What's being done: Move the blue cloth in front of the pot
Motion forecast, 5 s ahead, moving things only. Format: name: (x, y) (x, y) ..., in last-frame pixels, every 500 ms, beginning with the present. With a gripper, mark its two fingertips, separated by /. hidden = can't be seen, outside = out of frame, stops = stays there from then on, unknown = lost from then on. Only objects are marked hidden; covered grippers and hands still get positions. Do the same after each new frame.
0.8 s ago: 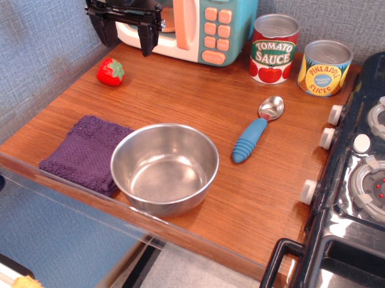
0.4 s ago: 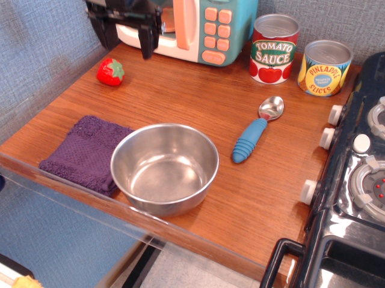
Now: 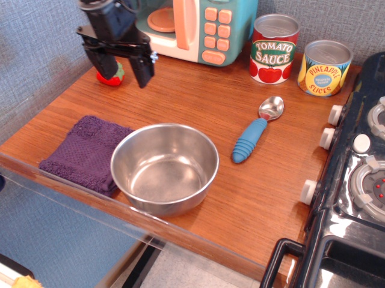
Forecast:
purple cloth: (93, 154) (93, 154) (93, 154) (93, 154) (93, 154) (96, 152) (115, 133) (145, 111) (172, 93) (180, 90) (181, 92)
black robot gripper: (108, 79)/(143, 87) (68, 106)/(104, 121) (50, 132)/(86, 149) (65, 150)/(99, 167) (70, 154)/(102, 172) (72, 149)/(103, 169) (92, 132)/(124, 147) (130, 106)/(161, 118) (165, 84)/(195, 96) (171, 64)/(202, 76) (168, 37)/(203, 49)

